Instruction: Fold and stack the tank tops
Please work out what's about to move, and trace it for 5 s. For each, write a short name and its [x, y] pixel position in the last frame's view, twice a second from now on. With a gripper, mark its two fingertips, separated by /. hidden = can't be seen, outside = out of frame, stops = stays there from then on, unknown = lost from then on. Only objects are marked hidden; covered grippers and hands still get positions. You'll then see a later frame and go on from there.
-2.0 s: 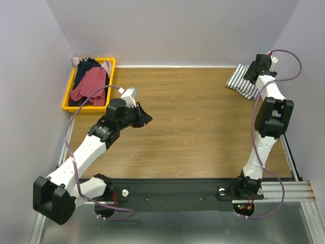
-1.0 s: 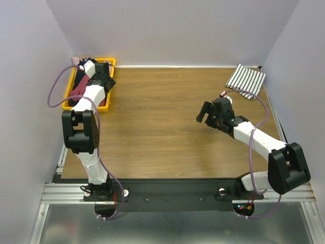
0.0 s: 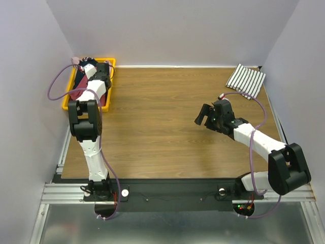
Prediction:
red tank top: [91, 86] [94, 83] [111, 77] [151, 83] [185, 108] [183, 114] [181, 120] [179, 123] [179, 123] [179, 123] [180, 109]
robot's left gripper: [98, 93]/[98, 93] [93, 69]/[93, 69] [108, 22]/[108, 22] [152, 16]/[152, 16] [158, 103]/[158, 103] [162, 154]/[162, 154] [161, 151]/[161, 151] [161, 151]/[161, 151] [161, 151]/[161, 151] [161, 151]/[161, 151] [155, 141]/[155, 141]
robot's right gripper: [195, 121]/[210, 126] [195, 121]/[209, 126] [195, 120]/[209, 125] [197, 114]/[211, 119] [204, 117]/[217, 125] [193, 111]/[207, 115] [164, 108]/[176, 106] [174, 98]/[184, 97] [175, 99]/[183, 98] [176, 99]/[179, 99] [180, 95]/[180, 95]

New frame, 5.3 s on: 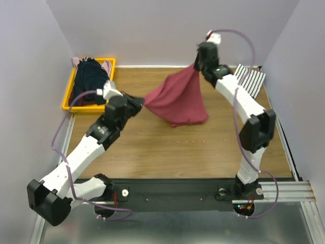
red tank top: [180, 99] [177, 72] [177, 93] [174, 61] [174, 68] [171, 92] [171, 96] [171, 97] [174, 102] [177, 108] [178, 116]
robot's left gripper: [142, 99]/[142, 99] [128, 67]/[128, 67] [124, 64]/[124, 64] [139, 23]/[139, 23] [141, 53]/[141, 53] [149, 138]/[152, 134] [145, 121]/[149, 117] [144, 130]/[150, 127] [147, 128]/[147, 128] [148, 137]/[148, 137] [152, 151]/[152, 151]
robot's right gripper: [198, 62]/[198, 62] [232, 35]/[232, 35] [230, 40]/[230, 40] [213, 21]/[213, 21] [215, 57]/[215, 57] [212, 119]/[223, 125] [211, 115]/[219, 121] [209, 119]/[217, 124] [216, 121]/[216, 121] [227, 125]/[227, 125] [229, 132]/[230, 133]

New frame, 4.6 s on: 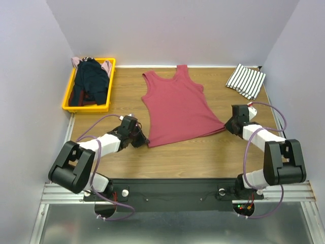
red tank top: [178, 109] [178, 118] [177, 121] [177, 122] [177, 122] [177, 122] [177, 122] [177, 122] [177, 122] [175, 122] [169, 122]
robot's left gripper: [149, 141]/[149, 141] [152, 152]/[152, 152] [147, 159]/[153, 155] [138, 117]/[143, 114] [139, 112]/[145, 108] [137, 111]/[144, 107] [138, 113]/[143, 109] [138, 115]/[143, 111] [138, 114]/[143, 110] [139, 112]/[140, 111] [129, 107]/[130, 107]
robot's right gripper: [228, 127]/[228, 127] [229, 132]/[231, 133] [224, 132]/[232, 138] [175, 133]/[181, 133] [151, 148]/[157, 146] [150, 155]/[156, 153] [150, 160]/[155, 158] [152, 161]/[156, 159] [153, 159]/[154, 159] [150, 159]/[150, 159] [140, 159]/[140, 159]

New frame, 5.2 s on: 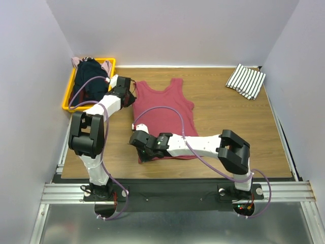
robot's left gripper: [132, 102]/[132, 101] [146, 101]/[147, 101] [154, 104]/[155, 103] [155, 105]/[156, 104] [151, 99]/[156, 96] [137, 94]/[141, 92] [141, 95]/[142, 95] [139, 95]/[139, 95] [136, 91]/[141, 88] [141, 90]/[144, 88] [184, 128]/[189, 128]
robot's right gripper: [142, 158]/[142, 158] [159, 153]/[159, 153] [169, 158]/[169, 158] [171, 158]/[171, 158] [164, 150]/[170, 149] [152, 155]/[156, 153] [153, 158]/[155, 156] [150, 164]/[152, 163] [137, 158]/[147, 154] [174, 108]/[183, 109] [190, 106]/[197, 108]

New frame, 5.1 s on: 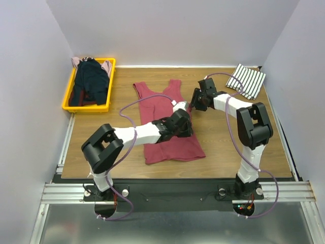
red tank top: [169, 125] [170, 124] [172, 123] [175, 126] [176, 126] [176, 126] [176, 126] [175, 126] [176, 127] [182, 126] [181, 122]
robot's left gripper: [188, 132]/[193, 132] [194, 146]/[197, 146] [194, 152]/[195, 152] [186, 164]/[187, 164] [192, 161]/[199, 163] [195, 164]/[203, 167] [198, 166]/[199, 167] [195, 168]/[195, 168] [197, 169]/[197, 169] [199, 169]/[199, 169] [185, 158]/[185, 158]
robot's right gripper: [190, 106]/[196, 108] [192, 107]/[193, 107] [199, 109]/[199, 109] [205, 117]/[206, 117] [204, 115]/[206, 115] [203, 115]/[207, 116] [203, 115]/[207, 116] [202, 116]/[207, 117] [205, 117]/[206, 118] [212, 116]/[213, 116] [202, 104]/[203, 104]

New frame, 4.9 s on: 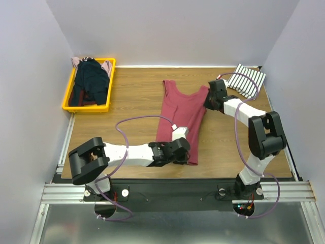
red tank top: [181, 122] [179, 120] [179, 122] [178, 124] [177, 126] [177, 127] [177, 127] [177, 127] [177, 127] [175, 129] [177, 131]
robot's left gripper: [187, 159]/[187, 159] [178, 158]/[178, 158] [172, 161]/[172, 161] [167, 162]/[167, 162] [160, 160]/[160, 160] [160, 164]/[160, 164] [158, 162]/[163, 161] [152, 160]/[158, 158] [149, 159]/[150, 158] [144, 155]/[144, 155] [147, 148]/[148, 147]
robot's right gripper: [205, 105]/[206, 105] [187, 103]/[188, 103] [182, 108]/[183, 108] [178, 111]/[183, 111] [175, 108]/[188, 109] [175, 121]/[186, 120] [166, 160]/[176, 157] [169, 166]/[179, 163] [176, 169]/[179, 168] [180, 175]/[181, 175] [175, 174]/[188, 171]

